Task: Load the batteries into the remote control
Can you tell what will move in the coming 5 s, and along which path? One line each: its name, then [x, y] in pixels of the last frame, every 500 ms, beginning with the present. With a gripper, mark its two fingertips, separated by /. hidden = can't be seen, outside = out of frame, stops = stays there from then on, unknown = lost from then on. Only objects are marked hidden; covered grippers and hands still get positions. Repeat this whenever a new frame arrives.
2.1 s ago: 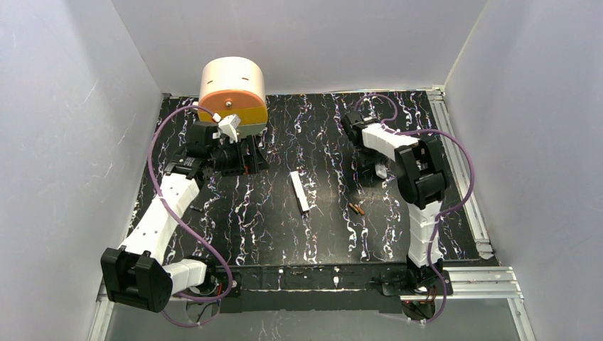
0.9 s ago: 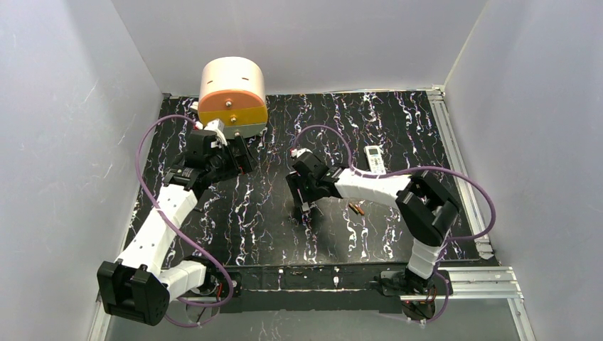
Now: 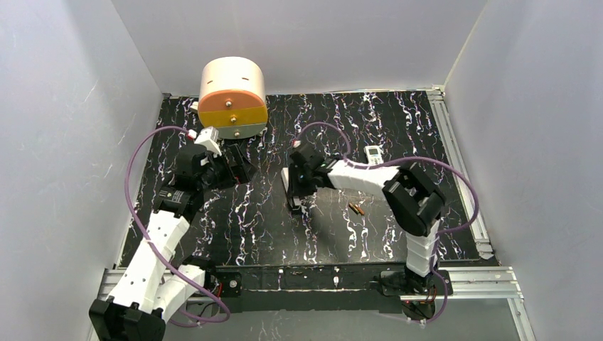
long white remote control: [291, 189] [287, 164] [290, 162] [295, 162] [300, 162] [308, 160] [310, 155] [309, 155] [310, 159] stops
white battery cover: [291, 189] [287, 164] [290, 162] [295, 161] [300, 161] [308, 159] [310, 154] [309, 154] [310, 158] stops
robot's left gripper: [235, 174]/[257, 167] [269, 187]/[288, 180] [279, 181]/[296, 175] [290, 179]/[297, 176] [293, 179]/[298, 178] [294, 173]/[296, 170] [295, 168]/[296, 165] [292, 167]/[297, 158] [293, 165]/[305, 172] [300, 170]/[303, 172] [292, 165]/[294, 164]
robot's right gripper: [289, 195]/[296, 194] [283, 167]/[287, 172] [286, 166]/[290, 171] [289, 168]/[293, 174] [290, 163]/[304, 177] [311, 153]/[318, 158] [313, 140]/[315, 148] [313, 135]/[312, 142] [312, 150]/[312, 159] stops

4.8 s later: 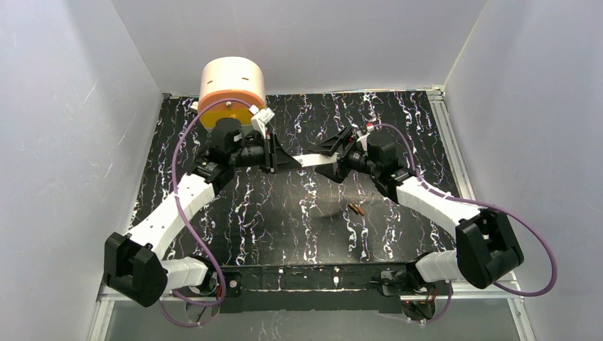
long white remote control: [311, 160] [302, 159] [299, 146] [295, 135] [294, 141] [294, 149] [294, 148] [295, 149] [296, 152] [293, 151] [291, 151]
white battery cover: [313, 159] [303, 159] [301, 146] [297, 133] [296, 140] [296, 148] stops
robot's left gripper: [298, 165]/[301, 165] [288, 166]/[288, 164] [281, 158]/[285, 159] [278, 146]/[284, 160] [279, 145]/[283, 159] [280, 146]/[281, 163] [280, 145]/[281, 154] [282, 148]/[283, 154] stops
robot's right gripper: [310, 148]/[316, 168] [311, 157]/[312, 160] [312, 146]/[312, 149] [309, 133]/[307, 140] [308, 141]/[306, 148] [307, 145]/[305, 153] [308, 143]/[305, 151] [309, 141]/[303, 157] [308, 148]/[306, 155] [313, 146]/[308, 159] [316, 150]/[317, 155]

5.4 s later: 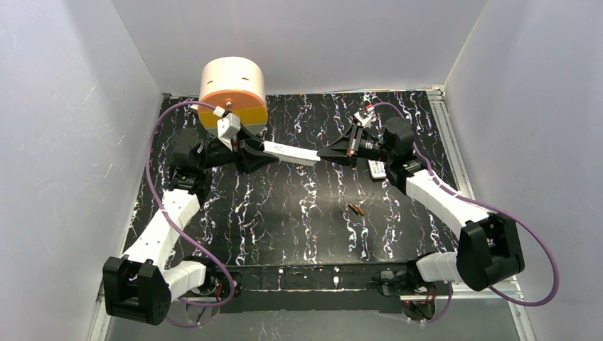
long white remote control: [289, 154] [280, 158] [275, 168] [279, 171] [284, 175] [282, 179] [281, 181] [280, 179] [283, 158] [279, 148] [276, 147]
white battery cover: [292, 152] [303, 147] [314, 152] [313, 164] [313, 176] [313, 182] stops
robot's left gripper: [277, 152]/[278, 158] [272, 157]/[275, 162] [269, 166]/[272, 170] [270, 166]/[272, 171] [273, 169]/[275, 174] [276, 176]/[276, 182] [276, 179]/[275, 185] [276, 175]/[275, 185] [270, 147]/[280, 153] [271, 145]/[278, 136] [279, 141]/[280, 139]
robot's right gripper: [318, 153]/[318, 153] [330, 145]/[330, 145] [335, 151]/[335, 151] [332, 175]/[333, 176] [328, 168]/[345, 175] [305, 185]/[309, 170] [299, 199]/[298, 188] [297, 197]/[296, 190] [293, 179]/[296, 172] [287, 165]/[294, 159] [281, 167]/[289, 162]

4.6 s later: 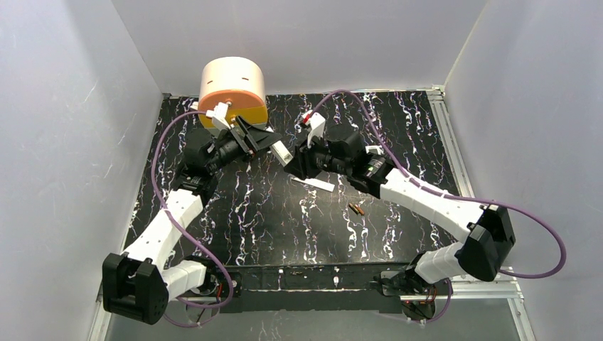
long white remote control: [277, 147] [276, 147] [270, 160] [279, 172] [282, 179] [281, 179] [281, 179] [281, 175] [283, 171] [298, 177] [301, 169]
copper and black battery: [354, 208] [354, 208] [354, 208] [354, 208] [354, 208] [354, 208] [354, 208] hidden hidden [318, 166] [304, 175]
robot's left gripper: [275, 144]/[280, 136] [279, 142]/[280, 140] [269, 148]/[271, 146] [282, 160]/[284, 160] [286, 168]/[288, 168] [286, 167]/[288, 168] [286, 167]/[288, 168] [285, 164]/[287, 164] [284, 158]/[286, 158] [298, 167]/[299, 165] [301, 158]/[302, 157]
robot's right gripper: [285, 167]/[292, 162] [281, 168]/[289, 163] [308, 160]/[325, 156] [354, 195]/[360, 194] [353, 205]/[358, 204] [348, 206]/[354, 204] [347, 207]/[353, 205] [347, 205]/[350, 204] [339, 190]/[340, 190] [316, 158]/[317, 158] [302, 167]/[303, 167]

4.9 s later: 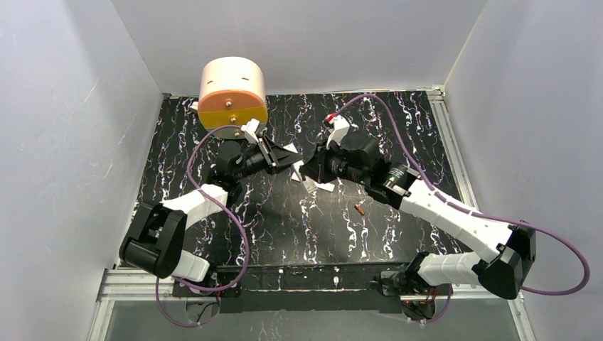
long white remote control: [301, 170] [301, 168] [301, 167] [301, 165] [301, 165] [303, 160] [305, 151] [304, 147] [303, 144] stops
copper and black battery: [303, 175] [306, 174] hidden hidden hidden [308, 170] [310, 162] [310, 158] [309, 156] stops
robot's left gripper: [301, 159]/[302, 157] [302, 158]/[302, 156] [302, 158]/[303, 156] [302, 157]/[303, 155] [303, 156]/[303, 154] [303, 152]/[303, 150] [305, 139]/[306, 137] [305, 138]/[305, 137] [304, 137]/[305, 135] [303, 131]/[303, 129] [303, 132]/[303, 129]
robot's right gripper: [302, 168]/[303, 167] [303, 167]/[305, 166] [302, 172]/[304, 171] [301, 172]/[305, 170] [297, 171]/[312, 165] [309, 150]/[331, 153] [312, 144]/[324, 158] [302, 148]/[312, 165] [303, 148]/[308, 161] [303, 146]/[306, 155] [309, 144]/[314, 156]

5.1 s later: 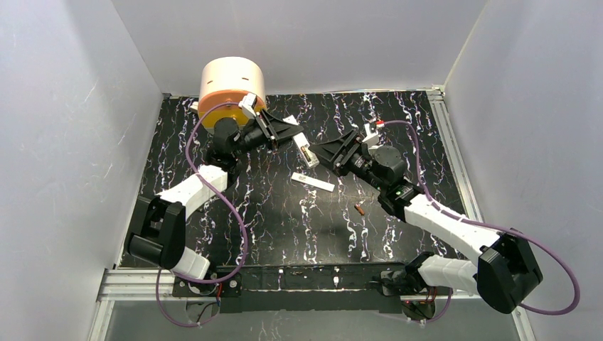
long white remote control: [301, 141] [301, 146] [297, 149] [289, 163] [285, 172] [285, 172] [285, 172] [291, 172] [295, 174] stops
copper and black battery: [307, 154] [304, 159] [301, 162] [293, 175] [287, 185] [287, 186] [288, 185] [294, 185] [298, 185] stops
copper and black battery: [360, 210] [360, 210] [360, 210] [360, 210] [360, 210] hidden hidden hidden [304, 185] stops
robot's left gripper: [302, 132]/[302, 129] [303, 136]/[303, 134] [299, 138]/[299, 136] [286, 160]/[287, 158] [287, 161]/[288, 160] [287, 162]/[288, 161] [287, 162]/[288, 161] [297, 168]/[298, 166] stops
robot's right gripper: [310, 146]/[315, 156] [305, 156]/[308, 160] [308, 161]/[320, 167] [349, 178]/[368, 181] [361, 210]/[375, 207] [358, 212]/[367, 210] [358, 207]/[361, 207] [341, 185]/[343, 184] [314, 178]/[316, 177] [307, 190]/[310, 189] [308, 191]/[311, 189]

